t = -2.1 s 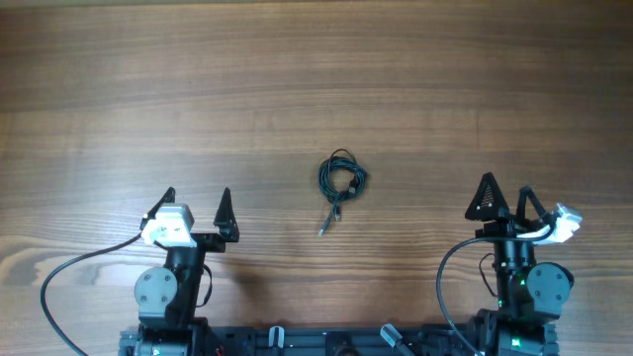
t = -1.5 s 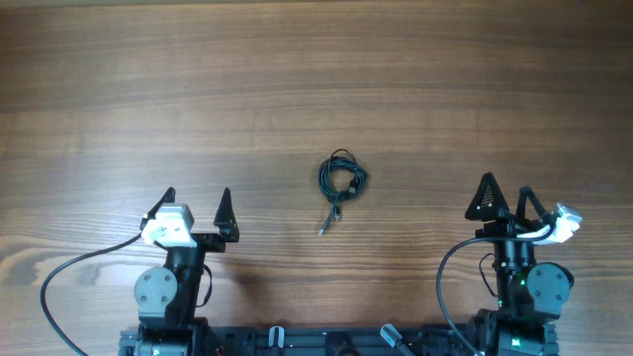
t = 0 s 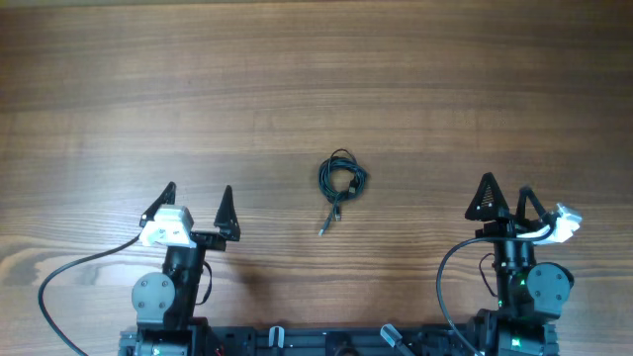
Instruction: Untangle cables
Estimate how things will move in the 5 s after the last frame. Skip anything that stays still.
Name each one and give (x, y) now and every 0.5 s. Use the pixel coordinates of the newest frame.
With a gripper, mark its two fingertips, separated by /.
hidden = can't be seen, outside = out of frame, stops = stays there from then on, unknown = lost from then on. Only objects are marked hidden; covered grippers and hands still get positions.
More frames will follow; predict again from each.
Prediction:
robot's left gripper: (175, 183)/(227, 186) (175, 178)/(224, 178) (192, 156)/(239, 157) (226, 142)/(270, 145) (277, 158)/(318, 166) (280, 157)/(321, 166) (282, 151)/(323, 160) (293, 169)/(335, 171) (306, 179)/(321, 180) (306, 179)/(323, 180) (327, 173)/(327, 173)

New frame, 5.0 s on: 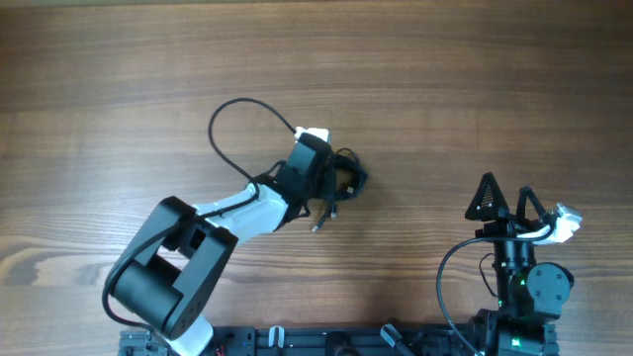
coiled black cable bundle: (341, 182) (341, 182) (340, 183) (337, 185) (315, 182) (287, 180) (304, 177) (304, 178) (303, 178) (316, 171) (307, 162)
robot's left gripper: (325, 173)/(328, 173) (325, 175)/(326, 175) (325, 175)/(325, 175) (323, 177)/(324, 177) (264, 185)/(271, 181) (248, 179)/(290, 176) (274, 180)/(292, 178) (282, 184)/(283, 184) (277, 175)/(278, 175) (299, 166)/(300, 166) (286, 159)/(287, 159)

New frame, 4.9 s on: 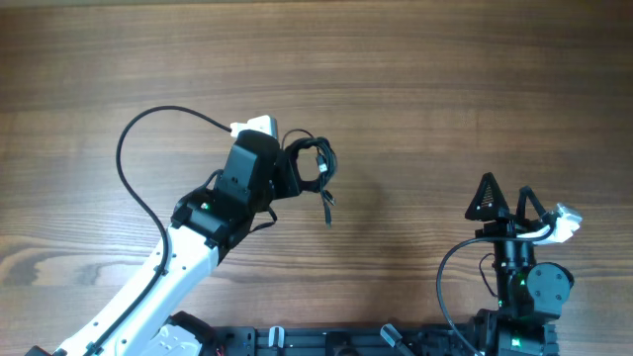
coiled black cable bundle: (312, 166) (290, 147) (315, 163) (306, 161) (314, 177) (318, 183) (313, 181) (297, 157) (301, 152) (323, 165) (313, 170)
robot's left gripper: (292, 162)/(292, 162) (268, 145)/(268, 145) (298, 159)/(299, 159) (290, 158)/(291, 158) (298, 162)/(299, 163) (306, 165)/(310, 168) (299, 181)/(312, 185) (280, 150)/(280, 150) (280, 149)/(281, 149) (310, 163)/(311, 163) (294, 166)/(295, 166)
robot's right gripper: (488, 175)/(523, 188) (469, 178)/(485, 187) (422, 195)/(437, 173) (341, 212)/(354, 200) (338, 167)/(351, 162) (336, 171)/(337, 171) (336, 170)/(336, 169) (360, 162)/(384, 166) (321, 170)/(321, 170) (322, 160)/(322, 161) (346, 164)/(368, 159)

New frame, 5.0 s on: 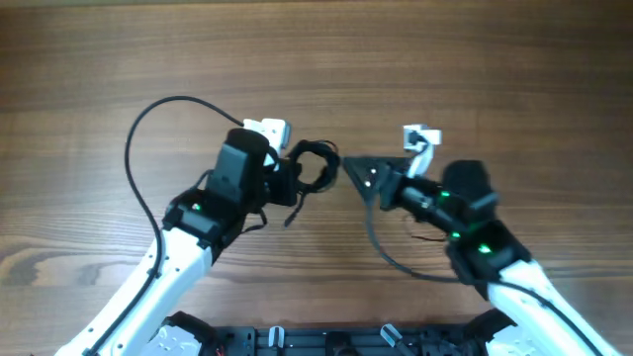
coiled black cable bundle: (313, 168) (323, 193) (302, 164) (289, 151) (288, 153) (291, 153) (295, 149) (317, 156) (328, 165) (332, 168) (327, 162)
robot's left gripper: (297, 166)/(298, 166) (316, 196)/(317, 196) (282, 158)/(283, 158) (277, 161)/(277, 160) (276, 163)/(277, 162) (277, 161)/(277, 161) (278, 151)/(278, 151) (303, 157)/(303, 157) (314, 166)/(314, 166) (317, 169)/(318, 169) (312, 168)/(313, 168)
robot's right gripper: (344, 162)/(362, 159) (342, 187)/(363, 179) (335, 186)/(361, 188) (303, 186)/(323, 176) (303, 200)/(312, 196) (316, 185)/(316, 185) (321, 199)/(321, 199) (321, 193)/(321, 193) (325, 191)/(326, 191) (332, 184)/(332, 185) (333, 182)/(337, 185)

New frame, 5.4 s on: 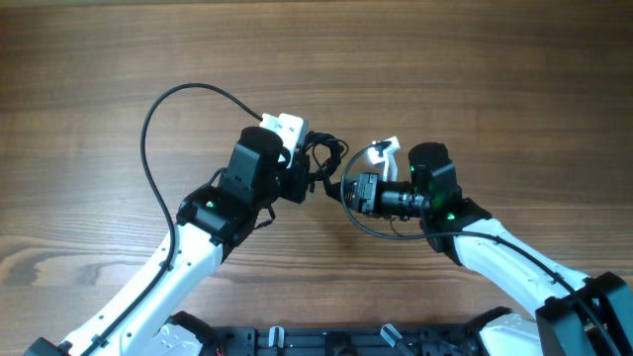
coiled black cable bundle: (322, 157) (320, 155) (321, 158) (323, 160) (326, 161) (320, 160) (311, 158) (311, 159) (314, 162) (309, 164) (307, 167)
robot's left gripper: (305, 157)/(306, 157) (304, 156)/(304, 156) (303, 159)/(303, 159) (308, 161)/(309, 161) (315, 166)/(315, 166) (325, 173)/(325, 173) (300, 156)/(300, 157) (300, 158)/(301, 159) (302, 162)/(302, 162) (295, 158)/(295, 158) (296, 166)/(296, 166)
robot's right gripper: (329, 191)/(336, 194) (323, 194)/(323, 193) (328, 184)/(329, 184) (323, 186)/(324, 187) (324, 181)/(324, 181) (324, 175)/(327, 177) (330, 178)/(345, 184) (316, 188)/(324, 186) (320, 177)/(320, 177) (330, 174)/(336, 175) (318, 190)/(326, 180)

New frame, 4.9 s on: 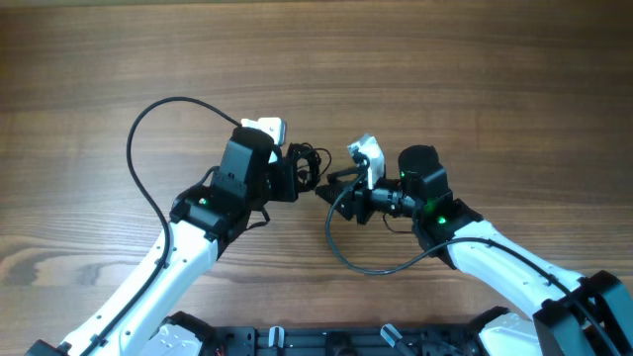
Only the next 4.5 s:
coiled black cable bundle: (306, 166) (309, 168) (308, 166) (309, 167) (318, 167) (321, 169) (308, 164) (295, 158) stops
robot's left gripper: (293, 165)/(293, 165) (295, 165)/(296, 165) (296, 165)/(296, 165) (297, 166)/(298, 166) (304, 166)/(305, 166) (320, 169)/(320, 169) (285, 149)/(285, 149) (286, 153)/(286, 152) (274, 186)/(275, 180) (273, 185)/(273, 185)
robot's right gripper: (318, 190)/(329, 178) (322, 176)/(331, 176) (321, 189)/(328, 192) (317, 191)/(321, 192) (320, 189)/(321, 189) (318, 184)/(328, 187) (331, 193)/(353, 204) (335, 202)/(360, 216) (340, 202)/(368, 218) (343, 200)/(372, 215)

